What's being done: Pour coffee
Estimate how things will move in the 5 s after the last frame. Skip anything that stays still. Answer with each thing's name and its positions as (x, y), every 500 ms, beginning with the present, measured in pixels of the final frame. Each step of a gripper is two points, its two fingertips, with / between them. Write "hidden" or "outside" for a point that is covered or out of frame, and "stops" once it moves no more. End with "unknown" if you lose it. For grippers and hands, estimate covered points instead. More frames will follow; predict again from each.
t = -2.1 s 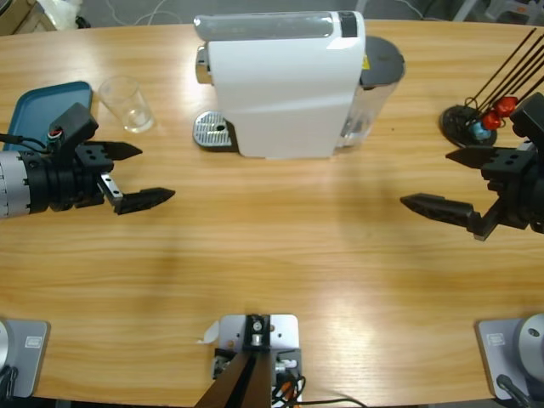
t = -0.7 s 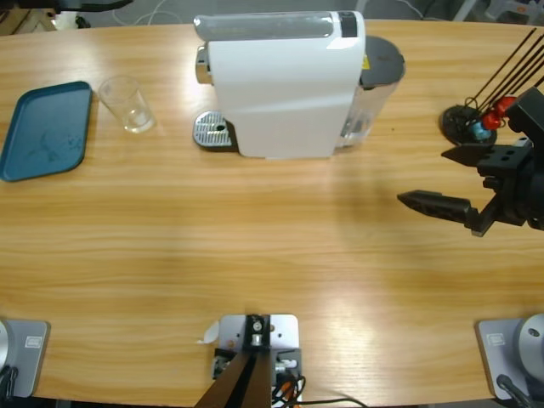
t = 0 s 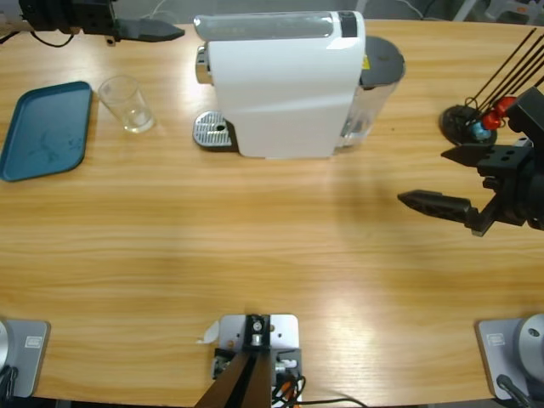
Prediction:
silver coffee machine lever: (264, 26) (264, 26) (264, 26) (264, 25) (328, 14) stops
robot's left gripper: (162, 25)/outside (174, 26)/outside (183, 13)/(183, 13) (178, 13)/(178, 13) outside outside/(24, 64) outside/(19, 125) outside/(45, 133) stops
robot's right gripper: (420, 197)/(459, 157) (420, 197)/(459, 157) (421, 197)/(459, 158) (421, 197)/(459, 158) (421, 196)/(458, 157) (461, 156)/(515, 133) (534, 98)/outside (503, 110)/(542, 114) (504, 106)/(542, 111) (503, 111)/(536, 115) (505, 113)/(520, 114)

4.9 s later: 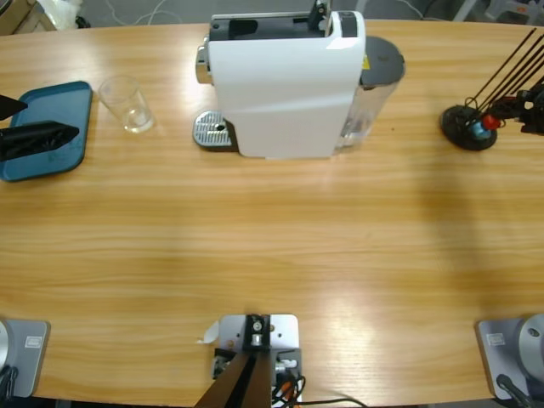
red coffee capsule: (506, 106) (505, 105) (505, 105) (510, 102) hidden hidden (413, 92) (235, 1) (212, 33) (221, 25) (225, 21)
robot's left gripper: outside/(48, 132) outside/(49, 132) (2, 106)/(52, 133) (7, 108)/(58, 136) (8, 107)/(58, 135) (9, 108)/(59, 135) (12, 110)/(62, 137) (14, 111)/(64, 138) (17, 112)/(67, 140) stops
robot's right gripper: (504, 113)/(524, 115) (512, 114)/(512, 114) (512, 113)/(512, 113) (523, 109)/(523, 109) outside outside (445, 77)/(445, 77) outside (237, 22)/(237, 22) outside (252, 4)/(252, 4)

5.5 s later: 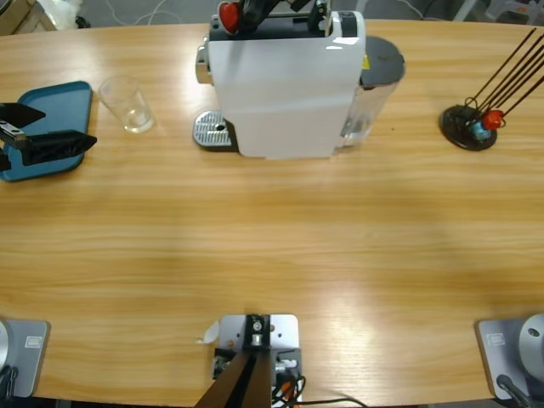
silver coffee machine lever: (328, 14) (328, 14) (328, 14) (328, 14) (328, 14) (326, 13) (316, 10) (279, 6) hidden hidden hidden
robot's left gripper: (20, 114)/(69, 141) (22, 115)/(72, 142) (24, 116)/(73, 143) (25, 116)/(74, 144) (27, 117)/(76, 145) (29, 118)/(78, 145) (31, 119)/(80, 147) (35, 122)/(83, 149) (36, 122)/(84, 150) stops
robot's right gripper: (247, 31)/outside (249, 36)/outside outside outside outside outside outside outside (233, 5)/(233, 5) (226, 15)/(226, 15) (222, 33)/(222, 33)

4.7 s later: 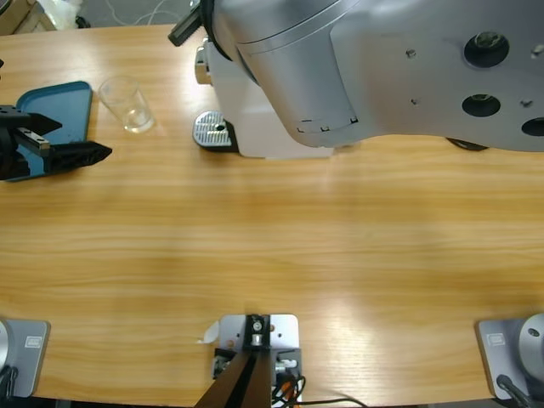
clear glass cup: (127, 104) (127, 104) (127, 104) (127, 104) (127, 104) (123, 102) (121, 100) (121, 100) (127, 103) (144, 110) (167, 110)
robot's left gripper: (39, 124)/(87, 151) (41, 125)/(89, 153) (44, 121)/(92, 149) (31, 102)/(80, 117) (77, 90)/(119, 106) (78, 92)/(120, 105) (92, 91)/(131, 102) (96, 89)/(129, 98) (110, 96)/(120, 99) (140, 102)/(150, 108) (152, 87)/(162, 95)
robot's right gripper: (225, 18)/(225, 18) (219, 39)/(219, 39) (204, 28)/outside (445, 160)/(503, 91) (437, 193)/(489, 131) (437, 195)/(487, 134) (435, 197)/(485, 137) (435, 197)/(485, 137) (435, 197)/(485, 137) (435, 198)/(484, 138) (436, 203)/(483, 145)

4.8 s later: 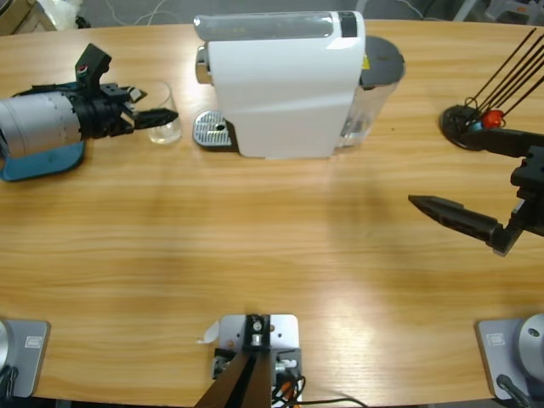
clear glass cup: (156, 112) (184, 106) (197, 111) (205, 114) stops
robot's left gripper: (144, 101)/(154, 107) (175, 96)/(184, 104) (191, 99)/(206, 115) (185, 99)/(214, 128) (153, 107)/(183, 142) (19, 118)/(53, 157) (5, 115)/(40, 151) stops
robot's right gripper: (435, 201)/(483, 143) (437, 199)/(486, 142) (438, 195)/(487, 139) (438, 196)/(486, 140) (435, 198)/(483, 141) (496, 61)/(496, 61) outside outside outside (353, 11)/(353, 11) (357, 18)/(357, 18)

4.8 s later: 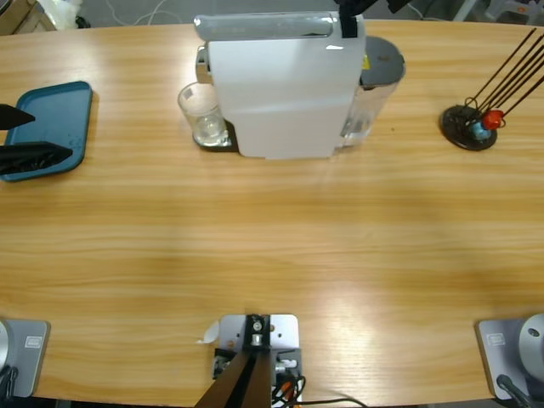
robot's left gripper: (4, 114)/(39, 151) (4, 117)/(39, 154) (10, 114)/(47, 150) (19, 104)/(58, 140) (26, 110)/(63, 148) (32, 113)/(68, 150) (40, 116)/(76, 153) stops
robot's right gripper: (353, 14)/(353, 14) (358, 18)/(360, 15) (469, 42)/outside (432, 204)/(467, 143) (419, 11)/(419, 11) outside outside outside outside (354, 6)/(354, 6) (354, 10)/(354, 10)

